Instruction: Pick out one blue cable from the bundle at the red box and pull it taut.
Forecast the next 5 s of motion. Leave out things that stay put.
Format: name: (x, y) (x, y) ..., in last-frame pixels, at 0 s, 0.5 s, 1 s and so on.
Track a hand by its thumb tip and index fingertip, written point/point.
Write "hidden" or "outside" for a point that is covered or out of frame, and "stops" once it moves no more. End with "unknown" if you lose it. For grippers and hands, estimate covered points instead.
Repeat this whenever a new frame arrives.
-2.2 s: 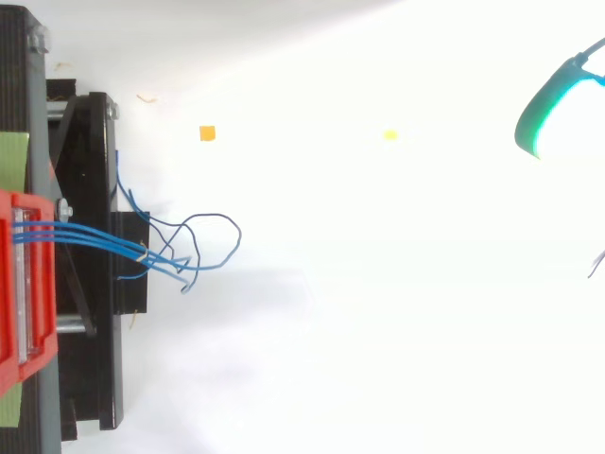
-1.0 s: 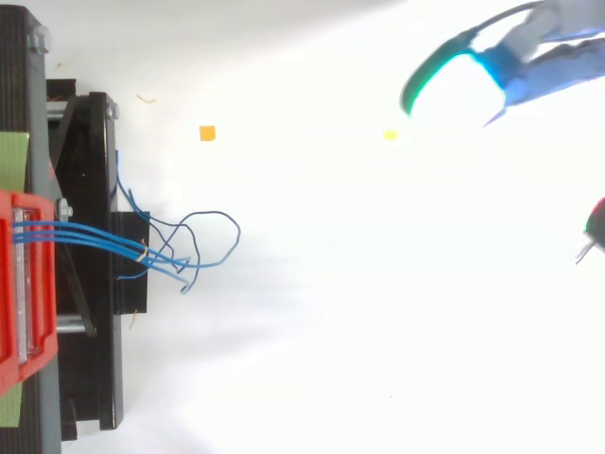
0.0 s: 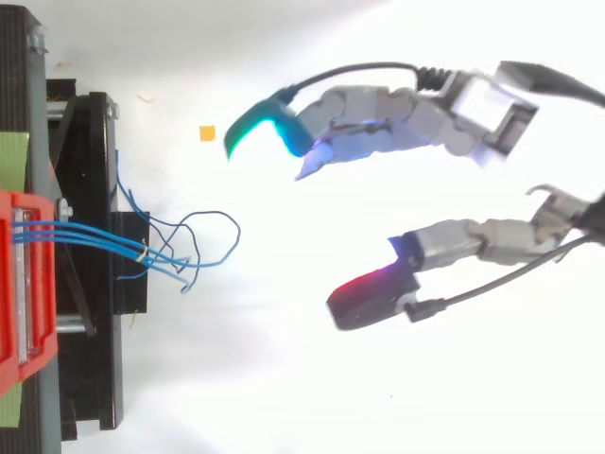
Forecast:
robot hand: (323, 293)/(251, 173) (296, 289)/(230, 174) (268, 286)/(210, 176) (223, 292)/(166, 206) (206, 297)/(145, 225) (194, 302)/(128, 242) (182, 310)/(110, 261) (174, 317)/(99, 279) (177, 322)/(111, 292) (174, 322)/(115, 298) (169, 319)/(113, 299)

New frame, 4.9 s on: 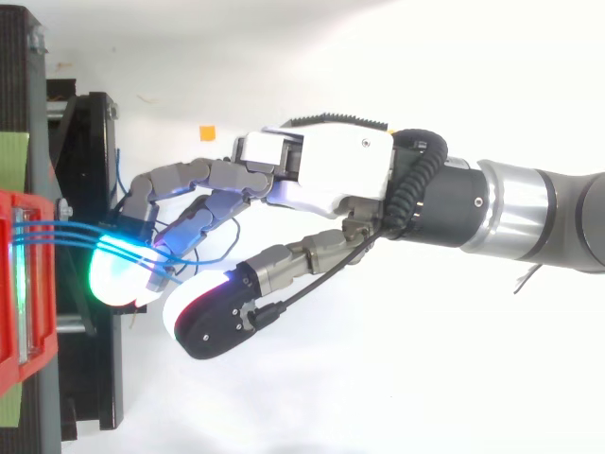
blue cable: (149, 246) (149, 246) (151, 250) (150, 246) (149, 238) (148, 227) (151, 228) (157, 240) (169, 241) (184, 236) (197, 238)
blue cable: (128, 248) (128, 248) (130, 254) (130, 251) (130, 244) (130, 237) (135, 238) (142, 249) (153, 252) (167, 249) (181, 252)
blue cable: (130, 255) (130, 255) (132, 261) (132, 259) (130, 255) (130, 251) (135, 253) (141, 265) (152, 269) (166, 265) (179, 267)
robot hand: (169, 320)/(113, 299) (167, 317)/(113, 299) (169, 323)/(120, 306) (172, 321)/(123, 302) (172, 312)/(126, 292) (171, 294)/(130, 281) (169, 283)/(137, 281) (170, 289)/(146, 296) (179, 293)/(158, 301) (195, 290)/(177, 297) (214, 295)/(197, 302)

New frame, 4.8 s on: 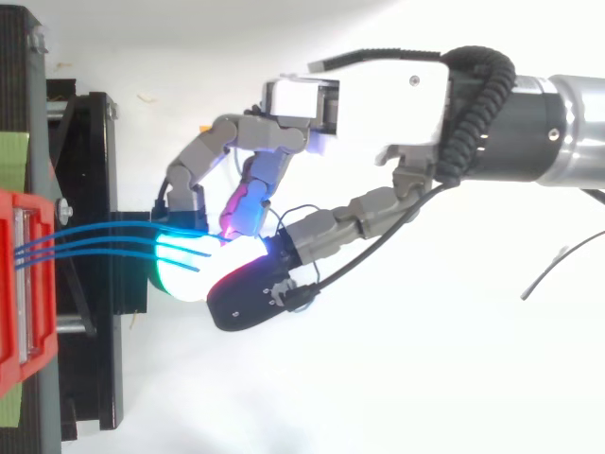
blue cable: (193, 233) (203, 245) (203, 241) (203, 238) (206, 234) (219, 233) (222, 229) (206, 219) (190, 213) (183, 208) (182, 201)
blue cable: (176, 247) (189, 259) (189, 255) (189, 251) (191, 247) (199, 244) (202, 240) (191, 231) (177, 225) (171, 221) (170, 217)
blue cable: (174, 262) (187, 274) (187, 270) (187, 266) (189, 263) (196, 265) (192, 277) (152, 281) (129, 271) stops
robot hand: (205, 288)/(188, 294) (228, 305)/(210, 313) (229, 300)/(210, 312) (230, 295)/(210, 311) (232, 292)/(210, 309) (233, 288)/(209, 304) (241, 300)/(209, 298) (251, 309)/(211, 288) (234, 268)/(207, 282) (219, 241)/(206, 275) (216, 237)/(206, 265)

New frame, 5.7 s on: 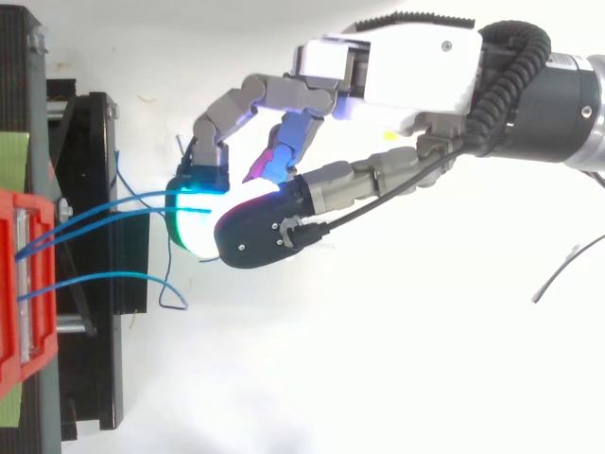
blue cable: (180, 192) (181, 184) (180, 179) (180, 180) (183, 181) (196, 185) (184, 190) (183, 192) (180, 189) (187, 188) (205, 188)
blue cable: (168, 210) (169, 209) (170, 208) (167, 216) (166, 231) (174, 258) (172, 236) (158, 239) (134, 248) (132, 238) (132, 238)
robot hand: (212, 232)/(207, 251) (222, 241)/(211, 238) (228, 248)/(215, 231) (218, 242)/(214, 234) (214, 244)/(213, 237) (233, 271)/(217, 244) (220, 251)/(214, 249) (220, 263)/(209, 250) (240, 280)/(212, 248) (230, 271)/(215, 246) (245, 258)/(225, 239)

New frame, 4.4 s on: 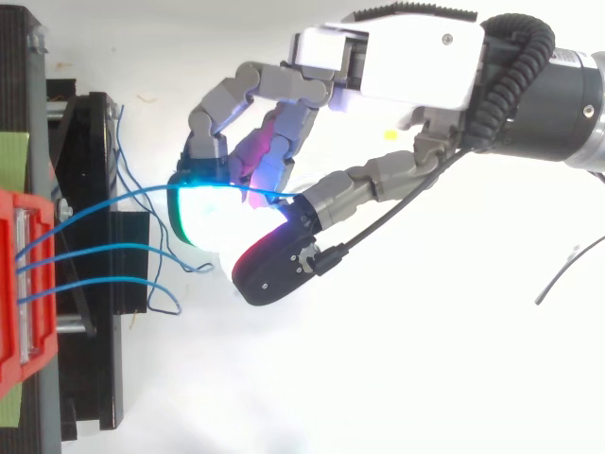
blue cable: (183, 185) (203, 199) (211, 148) (218, 97) (222, 68) (213, 95) (210, 135) (203, 145) (201, 153) (203, 160) (204, 165)
robot hand: (226, 270)/(212, 245) (246, 278)/(226, 251) (242, 175)/(224, 192) (238, 73)/(222, 134) (237, 17)/(224, 100) (233, 64)/(223, 120) (219, 104)/(216, 138) (219, 156)/(208, 172) (209, 184)/(198, 189) (210, 183)/(199, 197) (210, 182)/(200, 203)

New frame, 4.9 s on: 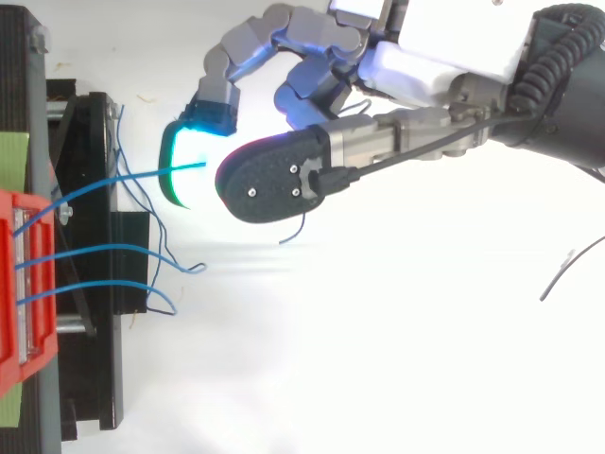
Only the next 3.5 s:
blue cable: (204, 165) (201, 168) (218, 191) (235, 214) (251, 237) (278, 221) (278, 224) (278, 226)
blue cable: (131, 239) (131, 239) (132, 248) (132, 258) (132, 267) (137, 262) stops
blue cable: (120, 275) (120, 275) (119, 279) (118, 283) stops
robot hand: (212, 183)/(199, 202) (204, 180)/(201, 203) (238, 201)/(237, 220) (272, 223)/(273, 237) (306, 244)/(309, 253) (365, 224)/(358, 231) (363, 229)/(357, 233) (361, 235)/(355, 234)

